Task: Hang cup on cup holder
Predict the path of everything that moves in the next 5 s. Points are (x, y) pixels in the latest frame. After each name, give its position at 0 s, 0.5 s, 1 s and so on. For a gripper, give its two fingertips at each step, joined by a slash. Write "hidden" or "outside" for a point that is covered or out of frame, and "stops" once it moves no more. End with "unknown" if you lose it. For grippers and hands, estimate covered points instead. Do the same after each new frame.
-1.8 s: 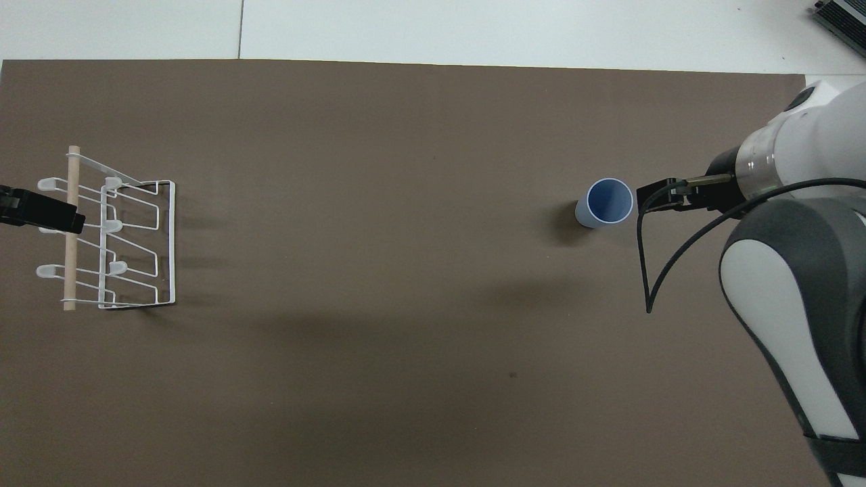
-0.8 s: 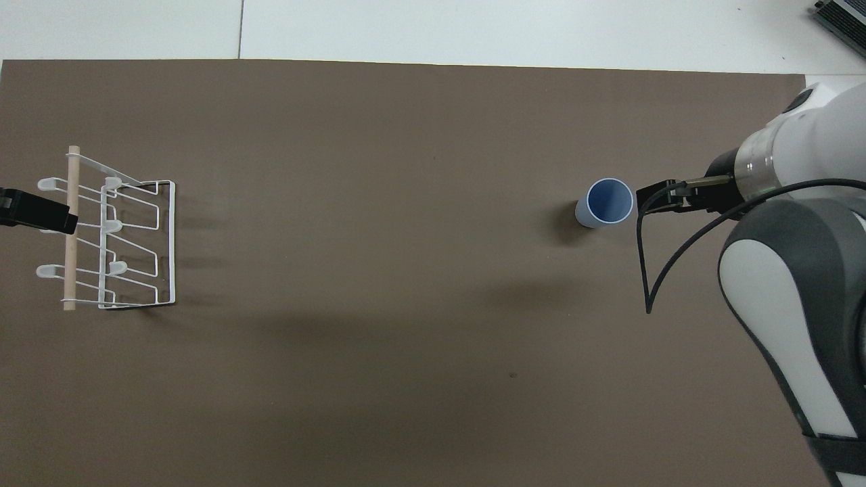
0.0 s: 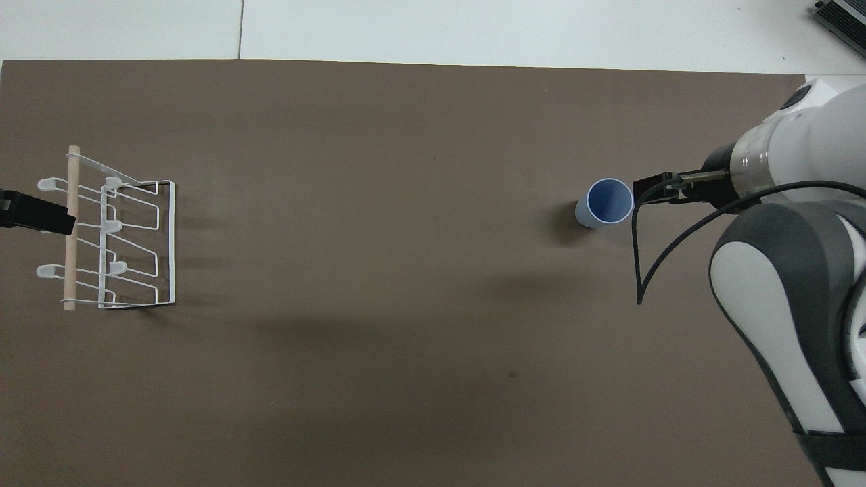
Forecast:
robot's left gripper: (62, 223)/outside (64, 230)/outside (64, 232)/outside (60, 233)/outside (63, 237)/outside (64, 251)/outside (61, 247)/outside stops
robot's right gripper: (698, 194)/(636, 197) (671, 201)/(612, 205) (644, 203)/(589, 209) (630, 202)/(577, 208) (619, 207)/(568, 213) (605, 216)/(557, 227) (606, 217)/(559, 230) (604, 220)/(558, 233) (604, 220)/(558, 233) (583, 225)/(570, 229) (580, 225)/(575, 227)

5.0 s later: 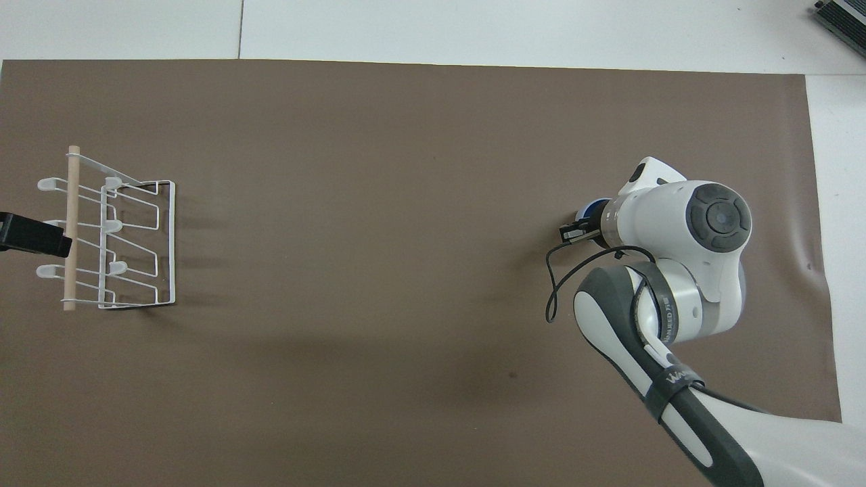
blue cup: (597, 216) (574, 216) (528, 209) (463, 188) (376, 188) (310, 208) (296, 213) stops
robot's left gripper: (59, 245)/outside (59, 245)/outside (59, 245)/outside (65, 245)/outside (73, 246)/outside (123, 254)/(66, 211) (165, 253)/(144, 182) (216, 256)/(220, 185) (248, 241)/(258, 172) (280, 249)/(291, 179) (284, 239)/(293, 184)
robot's right gripper: (580, 225)/(575, 227) (565, 218)/(562, 219) (522, 200)/(520, 200) (470, 172)/(469, 170) (390, 164)/(389, 160) (314, 187)/(312, 183) stops

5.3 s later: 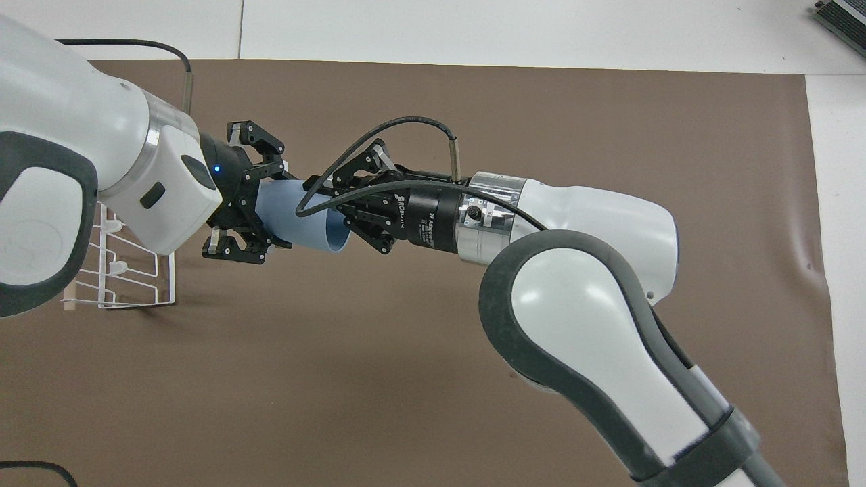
blue cup: (298, 214) (294, 211) (275, 206) (214, 186) (168, 177) hidden (68, 153) hidden hidden hidden hidden
robot's left gripper: (284, 239)/(293, 184) (279, 236)/(287, 181) (258, 230)/(267, 176) (180, 204)/(189, 150) (116, 196)/(125, 142) (70, 188)/(66, 135) (49, 181)/(48, 128) (56, 175)/(58, 126) (61, 181)/(61, 133) (58, 183)/(57, 135) (59, 187)/(58, 140)
robot's right gripper: (310, 189)/(309, 185) (313, 190)/(310, 178) (326, 205)/(313, 157) (338, 202)/(322, 182) (434, 195)/(412, 194) (564, 191)/(539, 195) (665, 194)/(638, 198) (692, 214)/(650, 218) (721, 211)/(660, 216) (722, 211)/(661, 215) (729, 209)/(667, 213)

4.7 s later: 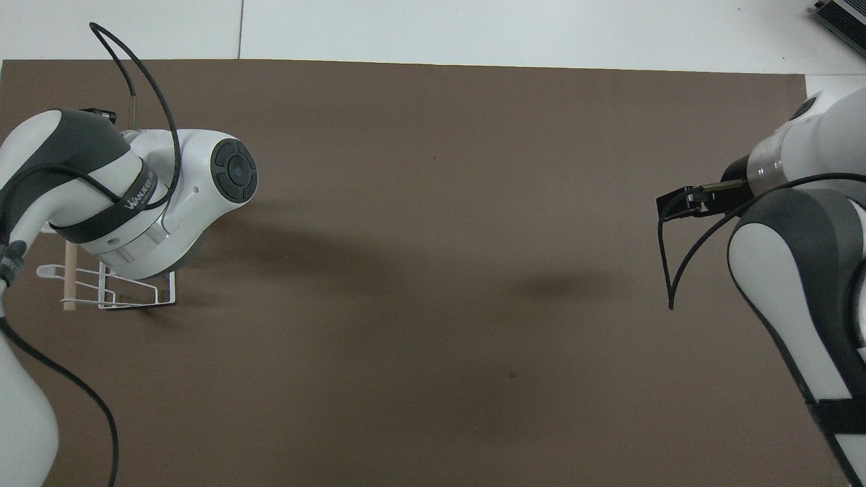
robot's left gripper: (58, 184)/(58, 136) (60, 189)/(59, 141) (58, 194)/(57, 132) (38, 207)/(19, 138) (45, 260)/outside (79, 262)/(14, 226) (67, 260)/outside (56, 232)/outside (74, 213)/outside (55, 220)/outside (65, 242)/outside

